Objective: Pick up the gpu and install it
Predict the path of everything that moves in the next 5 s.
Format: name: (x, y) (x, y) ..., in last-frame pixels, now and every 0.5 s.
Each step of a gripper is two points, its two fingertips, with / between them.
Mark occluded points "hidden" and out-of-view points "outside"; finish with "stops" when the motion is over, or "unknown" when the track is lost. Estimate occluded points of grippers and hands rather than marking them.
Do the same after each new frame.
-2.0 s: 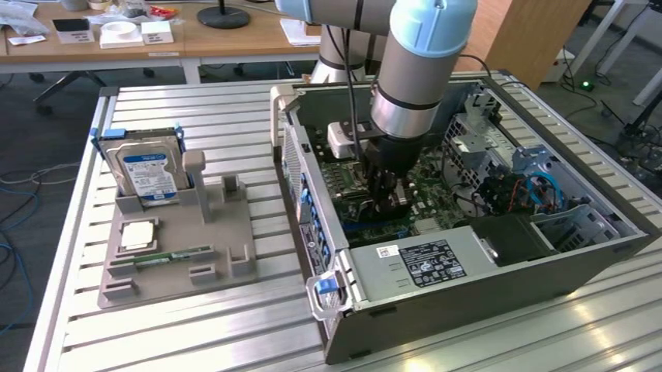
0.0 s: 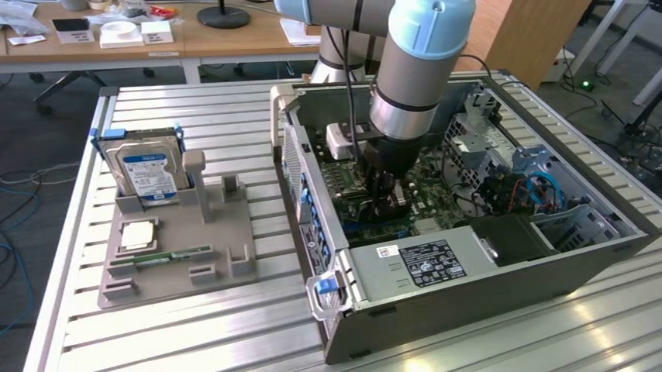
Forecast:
gripper: (370, 207)/(373, 216) (368, 201)/(376, 221) (367, 199)/(377, 222) (368, 196)/(378, 220) (370, 190)/(380, 214) (371, 184)/(382, 207) (374, 176)/(385, 200) (375, 170)/(387, 193) stops

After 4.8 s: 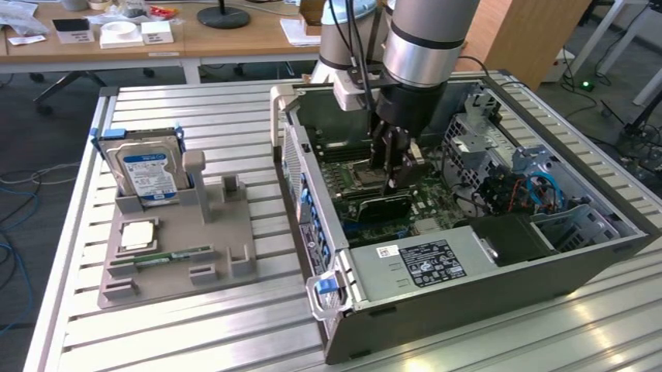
gripper: (376, 169)/(387, 193) (376, 168)/(388, 191) (377, 164)/(389, 188) (378, 159)/(390, 183) (379, 156)/(391, 180) (379, 156)/(391, 180) (379, 156)/(391, 180) (380, 158)/(390, 179) (382, 163)/(387, 175) (384, 168)/(385, 170) (385, 169)/(385, 169)

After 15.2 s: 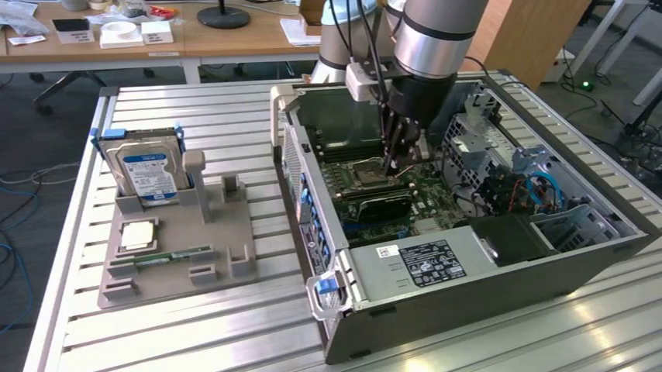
gripper: (389, 173)/(389, 173) (389, 174)/(389, 174) (388, 176)/(389, 176) (387, 178)/(387, 178) (382, 181)/(383, 181) (380, 185)/(381, 186) (380, 187)/(380, 187) (379, 190)/(379, 190) stops

